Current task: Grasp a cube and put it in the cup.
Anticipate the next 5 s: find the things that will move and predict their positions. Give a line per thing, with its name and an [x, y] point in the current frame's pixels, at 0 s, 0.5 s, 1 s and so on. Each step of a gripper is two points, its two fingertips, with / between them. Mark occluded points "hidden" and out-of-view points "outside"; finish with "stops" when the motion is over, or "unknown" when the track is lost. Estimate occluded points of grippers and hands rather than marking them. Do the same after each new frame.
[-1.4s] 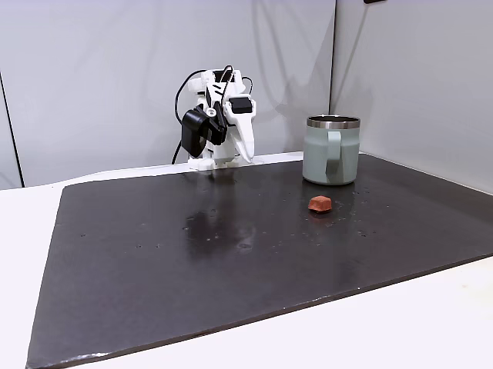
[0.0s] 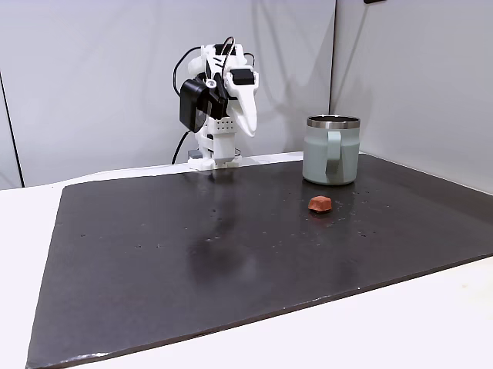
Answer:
small red cube: [320, 204] [320, 204] [320, 204] [320, 204] [320, 204] [320, 204] [320, 204] [320, 204] [320, 204] [313, 201] [314, 190]
white robot gripper: [250, 135]/[253, 135] [261, 145]/[265, 145] [280, 157]/[284, 158] [296, 167]/[299, 168] [306, 174]/[309, 175] [316, 181]/[319, 181] [313, 183]/[331, 188] [311, 194]/[334, 204] [311, 199]/[332, 210] [310, 198]/[324, 207] [311, 187]/[325, 196]

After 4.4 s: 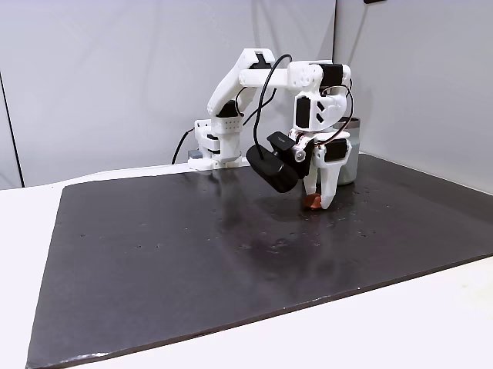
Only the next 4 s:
small red cube: [313, 201] [312, 201] [323, 149] [327, 100] [339, 77] [331, 92] [323, 103] hidden hidden
white robot gripper: [310, 198]/[324, 208] [310, 198]/[323, 207] [318, 147]/[334, 153] [320, 99]/[338, 99] [330, 79]/[351, 75] [323, 94]/[342, 90] [315, 104]/[333, 103] [313, 107]/[337, 104] [313, 108]/[343, 104]

